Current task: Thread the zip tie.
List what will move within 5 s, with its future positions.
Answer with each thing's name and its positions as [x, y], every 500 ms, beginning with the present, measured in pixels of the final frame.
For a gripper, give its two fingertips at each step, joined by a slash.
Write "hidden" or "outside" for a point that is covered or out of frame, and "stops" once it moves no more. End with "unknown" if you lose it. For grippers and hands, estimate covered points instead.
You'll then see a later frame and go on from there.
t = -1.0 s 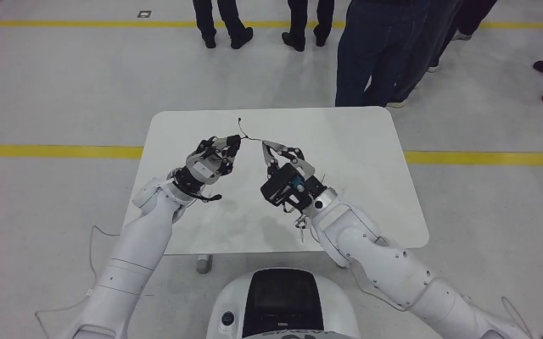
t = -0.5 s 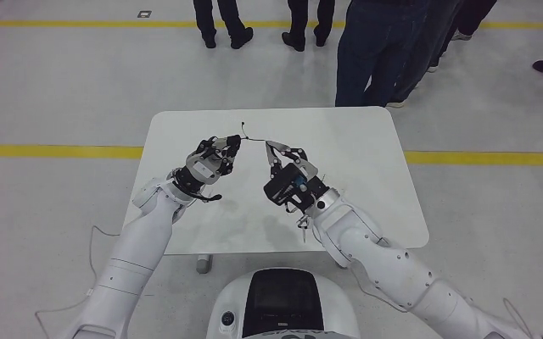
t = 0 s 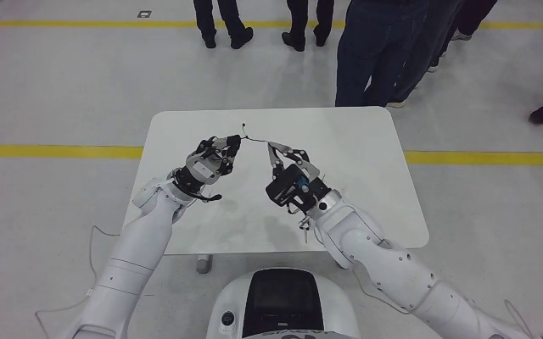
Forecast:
black zip tie: [252, 139] [254, 140] [257, 141] [260, 142] [262, 144] [262, 146] [262, 149] [258, 151] [249, 155] [246, 165] [247, 169]
black zip tie: [232, 142] [232, 142] [232, 142] [233, 142] [233, 141] [233, 141] [233, 141] [230, 142] [223, 146] [221, 157] [225, 161]
robot's left gripper: [241, 139]/[241, 138] [241, 139]/[241, 138] [241, 139]/[241, 138] [241, 139]/[241, 138] [241, 139]/[241, 138] [241, 139]/[241, 138] [241, 139]/[241, 138] [241, 139]/[241, 138] [230, 146]/[230, 146] [230, 154]/[229, 154] [232, 159]/[231, 158]
robot's right gripper: [268, 143]/[269, 142] [270, 143]/[271, 143] [274, 144]/[274, 143] [277, 145]/[278, 145] [279, 148]/[280, 147] [280, 149]/[281, 149] [282, 154]/[283, 153] [267, 182]/[312, 144] [274, 190]/[315, 148] [274, 192]/[313, 149] [283, 184]/[321, 148]

